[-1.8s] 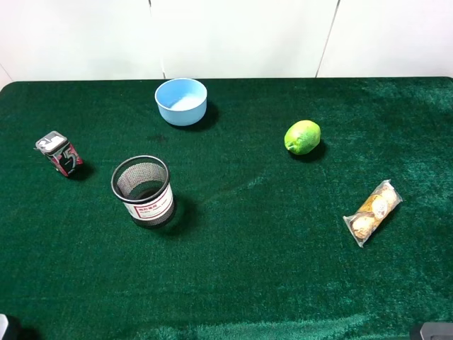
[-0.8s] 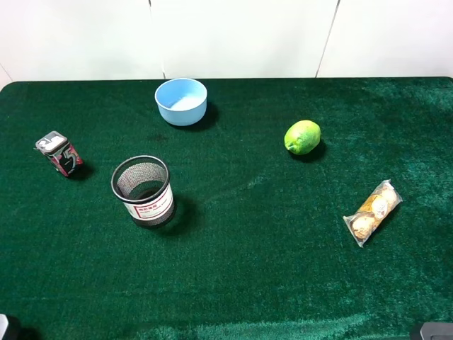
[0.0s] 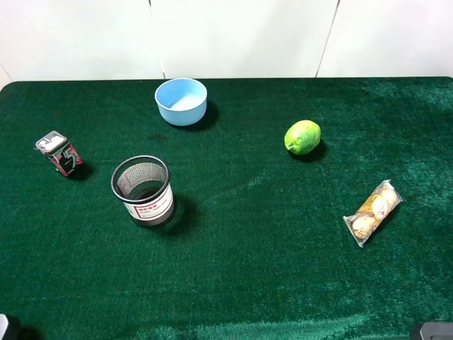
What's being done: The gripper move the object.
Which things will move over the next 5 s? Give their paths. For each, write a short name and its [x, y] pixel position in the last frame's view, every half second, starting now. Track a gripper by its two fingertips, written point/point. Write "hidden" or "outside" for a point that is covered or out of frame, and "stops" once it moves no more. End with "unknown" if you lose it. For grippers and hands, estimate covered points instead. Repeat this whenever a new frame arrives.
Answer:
black robot gripper: outside [419, 130]/[452, 163] [409, 130]/[452, 162] [375, 142]/[436, 173] [356, 166]/[415, 201] [346, 183]/[401, 218] [341, 191]/[393, 224] [343, 199]/[387, 227] [349, 205]/[380, 224] [358, 205]/[374, 217] [366, 202]/[379, 211]

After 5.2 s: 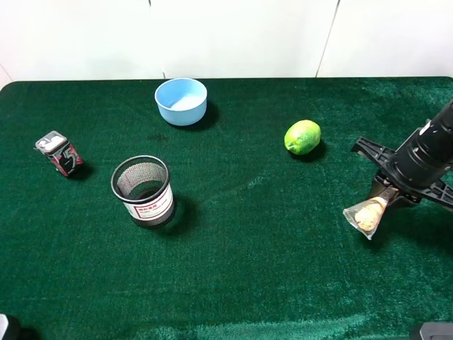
clear packet of gold-wrapped chocolates: [381, 203] [395, 203] [364, 202] [321, 198] [278, 194] [253, 194] [228, 194] [207, 195] [204, 198] [200, 201] [201, 203]
black robot gripper: [369, 200]/[384, 208] [381, 200]/[396, 211] [349, 198]/[366, 208] [307, 194]/[323, 201] [265, 190]/[281, 195] [240, 191]/[256, 195] [216, 192]/[231, 195] [195, 194]/[213, 195] [187, 196]/[220, 197] [178, 199]/[227, 198] [176, 200]/[235, 198]

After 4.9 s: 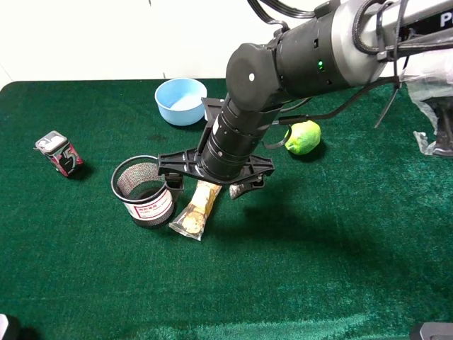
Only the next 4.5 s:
black robot gripper: [174, 199]/[232, 198] [181, 202]/[243, 196] [205, 197]/[274, 183] [275, 173]/[349, 143] [326, 136]/[409, 96] outside outside outside outside outside

